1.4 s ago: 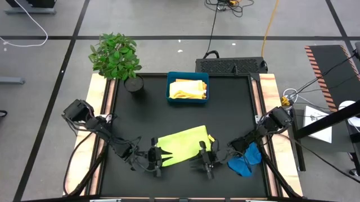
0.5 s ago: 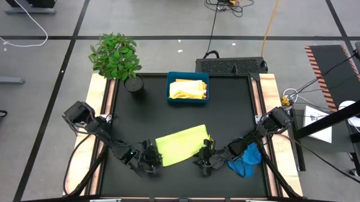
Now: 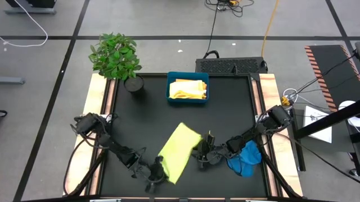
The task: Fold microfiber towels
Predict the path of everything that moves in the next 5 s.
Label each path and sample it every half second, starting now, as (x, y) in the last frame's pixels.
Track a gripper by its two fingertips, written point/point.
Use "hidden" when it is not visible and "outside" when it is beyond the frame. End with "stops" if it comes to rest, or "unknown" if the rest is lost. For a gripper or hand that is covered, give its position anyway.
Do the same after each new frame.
left gripper: (163, 157)/(163, 159) (160, 160)/(160, 163) (158, 164)/(157, 167) (155, 164)/(154, 170) (152, 161)/(151, 170) (152, 164)/(150, 172) (155, 166)/(152, 171) (157, 165)/(155, 170) (158, 166)/(156, 170) (158, 168)/(156, 170) (162, 166)/(161, 168)
right gripper: (192, 148)/(191, 155) (192, 152)/(191, 159) (191, 155)/(192, 163) (191, 157)/(192, 164) (192, 156)/(192, 163) (192, 154)/(192, 162) (189, 159)/(190, 166) (184, 167)/(187, 175) (180, 173)/(184, 182) (176, 178)/(179, 187) (175, 176)/(177, 185)

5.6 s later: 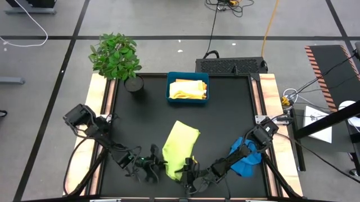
yellow-green microfiber towel: (180, 150) (181, 148) (182, 147) (180, 151) (179, 154) (178, 158) (179, 152) (179, 151) (177, 153) stops
left gripper: (168, 162)/(167, 163) (170, 155)/(169, 156) (171, 153)/(170, 155) (169, 159)/(168, 161) (166, 164)/(166, 166) (164, 169)/(163, 172) (169, 152)/(169, 154) (171, 145)/(170, 147) (169, 145)/(168, 147) (167, 145)/(166, 148) (169, 142)/(168, 145)
right gripper: (174, 172)/(175, 180) (174, 170)/(174, 179) (173, 166)/(173, 176) (177, 169)/(177, 176) (181, 171)/(181, 177) (185, 174)/(186, 177) (187, 161)/(188, 164) (187, 156)/(188, 158) (187, 156)/(188, 158) (187, 156)/(188, 158) (188, 152)/(189, 154)

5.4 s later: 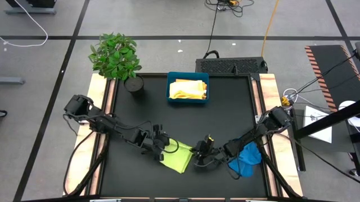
left gripper: (170, 139)/(169, 143) (166, 141)/(165, 145) (164, 143)/(164, 146) (163, 141)/(162, 145) (159, 137)/(158, 142) (156, 133)/(155, 140) (158, 133)/(157, 140) (161, 133)/(160, 140) (162, 134)/(161, 139) (160, 135)/(161, 138) (161, 138)/(162, 140)
right gripper: (189, 149)/(190, 151) (189, 150)/(189, 155) (190, 151)/(188, 156) (189, 149)/(188, 155) (188, 147)/(187, 153) (186, 144)/(184, 150) (186, 143)/(184, 149) (186, 143)/(184, 148) stops

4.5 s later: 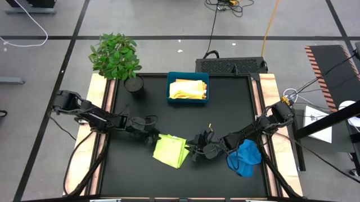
left gripper: (160, 135)/(161, 138) (161, 138)/(162, 140) (162, 143)/(162, 145) (161, 149)/(161, 150) (161, 149)/(161, 150) (161, 150)/(160, 151) (160, 152)/(159, 154) (161, 148)/(159, 150) (163, 140)/(162, 142) (164, 140)/(162, 142) (162, 143)/(159, 146)
right gripper: (186, 143)/(184, 148) (184, 142)/(183, 146) (179, 139)/(178, 145) (174, 139)/(173, 147) (176, 143)/(176, 149) (177, 150)/(178, 153) (179, 158)/(178, 161) (181, 158)/(179, 160) (182, 152)/(181, 153) (183, 149)/(182, 151) (184, 146)/(182, 150)

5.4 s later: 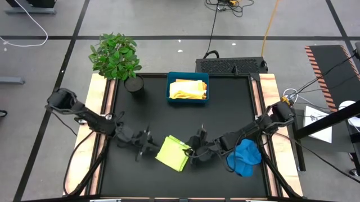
left gripper: (160, 146)/(157, 150) (167, 154)/(163, 158) (173, 162)/(170, 166) (178, 167)/(175, 172) (178, 164)/(175, 169) (177, 160)/(175, 167) (176, 158)/(175, 165) (175, 161)/(174, 167) (175, 164)/(174, 169) (174, 163)/(173, 167) (175, 160)/(173, 166)
right gripper: (184, 144)/(182, 150) (183, 151)/(182, 157) (182, 157)/(183, 165) (182, 163)/(183, 170) (181, 162)/(182, 170) (181, 162)/(182, 170) (181, 162)/(182, 169) (181, 162)/(182, 169) (181, 161)/(182, 169) (184, 161)/(184, 167) (187, 160)/(188, 168)

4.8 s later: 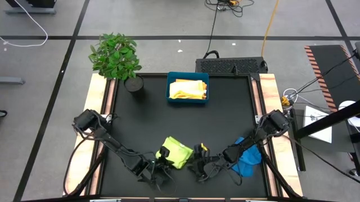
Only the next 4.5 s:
yellow-green microfiber towel: (174, 153) (174, 152) (174, 152) (176, 148) (178, 140) (180, 133) (183, 111) (186, 87) (187, 81) (187, 78)
left gripper: (174, 162)/(172, 167) (174, 160)/(172, 165) (175, 160)/(173, 163) (174, 152)/(173, 155) (173, 140)/(171, 143) (171, 128)/(170, 130) (173, 105)/(172, 107) (176, 81)/(175, 83) (178, 75)/(177, 77) (178, 70)/(177, 72)
right gripper: (187, 161)/(187, 167) (185, 158)/(185, 167) (183, 155)/(184, 166) (185, 149)/(186, 158) (188, 139)/(188, 145) (191, 129)/(191, 133) (195, 107)/(195, 110) (197, 83)/(198, 86) (198, 76)/(199, 79) (198, 70)/(199, 72)

